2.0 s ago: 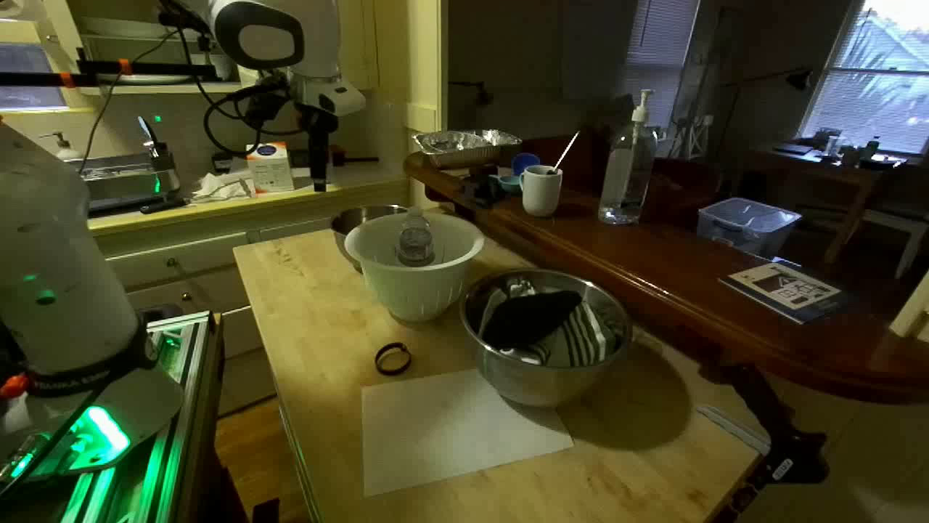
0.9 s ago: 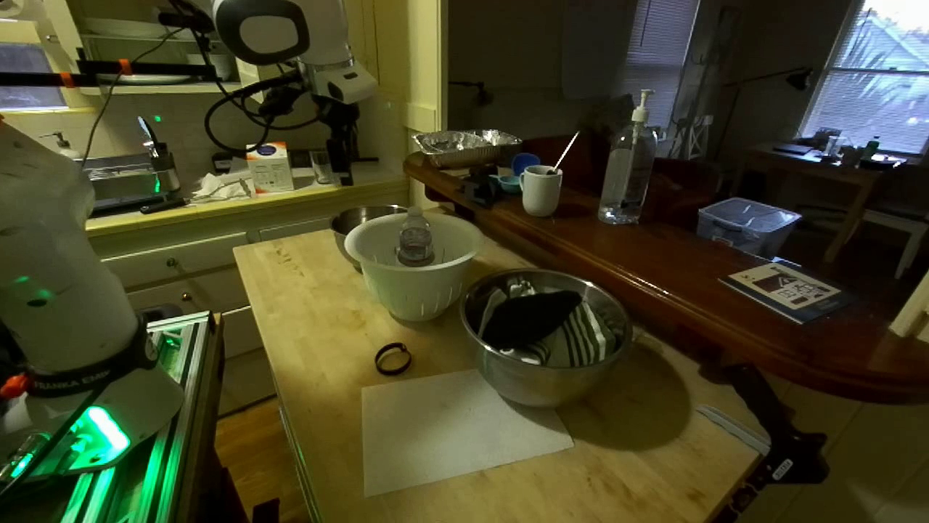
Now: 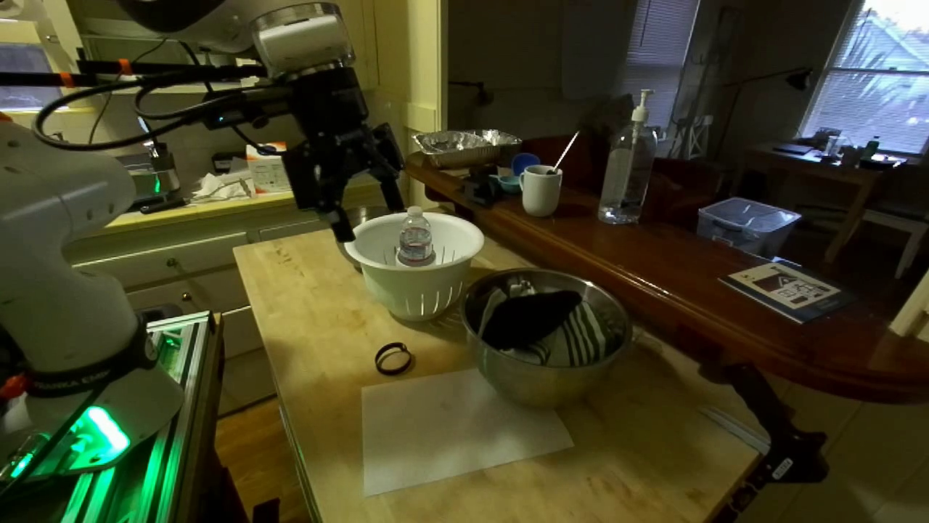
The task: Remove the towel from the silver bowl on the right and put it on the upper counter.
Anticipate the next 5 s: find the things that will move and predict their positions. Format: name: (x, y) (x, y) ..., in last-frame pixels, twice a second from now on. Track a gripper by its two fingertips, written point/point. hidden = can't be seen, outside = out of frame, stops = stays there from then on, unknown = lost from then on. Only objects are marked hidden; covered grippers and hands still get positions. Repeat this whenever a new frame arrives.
gripper: (351, 241)/(396, 214) (337, 254)/(394, 228) (327, 318)/(411, 277) (479, 277)/(514, 256) (509, 260)/(534, 244) (607, 249)/(598, 232) (629, 281)/(612, 258) (628, 289)/(612, 265) (598, 321)/(595, 291) (590, 334)/(591, 302) (582, 338)/(583, 317)

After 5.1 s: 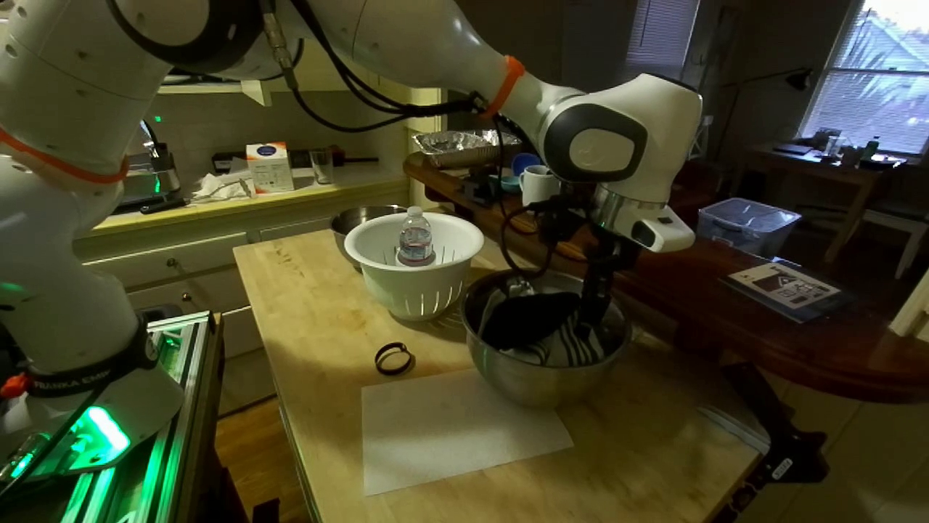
white towel with green stripes: (557, 331) (558, 326) (573, 309) (604, 251) (654, 207) (711, 172) (776, 128) (752, 179) (727, 202) (705, 215) (682, 228)
gripper: (580, 337)/(582, 318) (581, 321)/(581, 319) (608, 266)/(607, 263) (637, 184)/(636, 182) (652, 146)/(650, 144) (714, 83)/(712, 82) outside (774, 66)/(771, 63) (745, 120)/(742, 117) (721, 137)/(711, 123) (755, 138)/(724, 106)

